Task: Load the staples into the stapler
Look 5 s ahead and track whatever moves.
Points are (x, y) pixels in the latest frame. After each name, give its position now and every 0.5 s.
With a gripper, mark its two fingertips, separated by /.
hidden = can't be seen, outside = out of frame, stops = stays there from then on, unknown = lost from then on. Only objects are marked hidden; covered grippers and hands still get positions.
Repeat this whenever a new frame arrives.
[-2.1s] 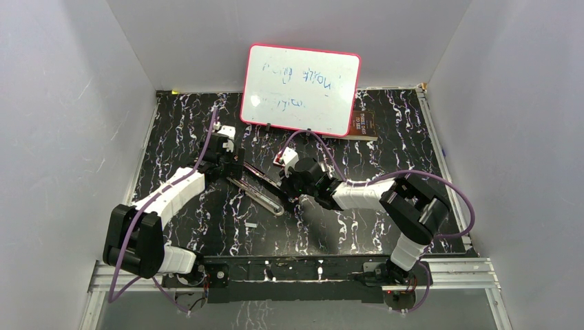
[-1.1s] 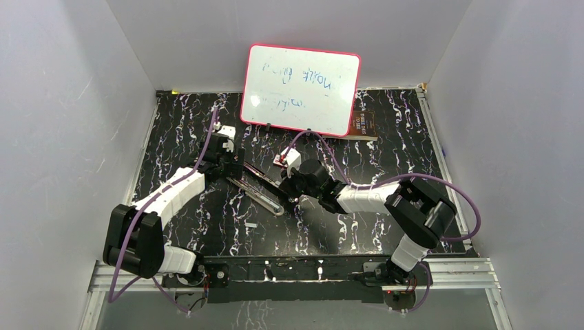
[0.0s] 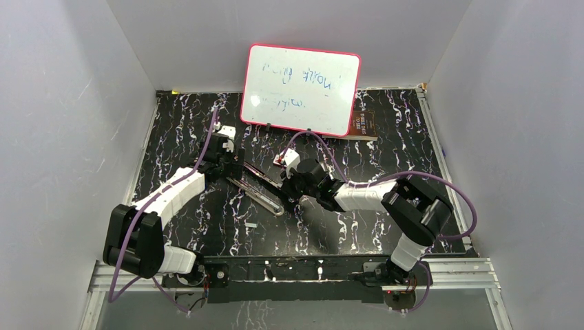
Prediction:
silver staple strip: hidden hidden hidden hidden (287, 191) (287, 191) (287, 191) (287, 191) (287, 191) (287, 188) (283, 180)
robot's right gripper: (282, 187)/(283, 186) (281, 186)/(282, 186) (280, 187)/(282, 185) (279, 187)/(284, 183) (281, 177)/(287, 172) (281, 180)/(288, 179) (280, 183)/(287, 183) (281, 185)/(286, 185) (283, 186)/(285, 186) (284, 182)/(285, 182) (286, 176)/(288, 175)

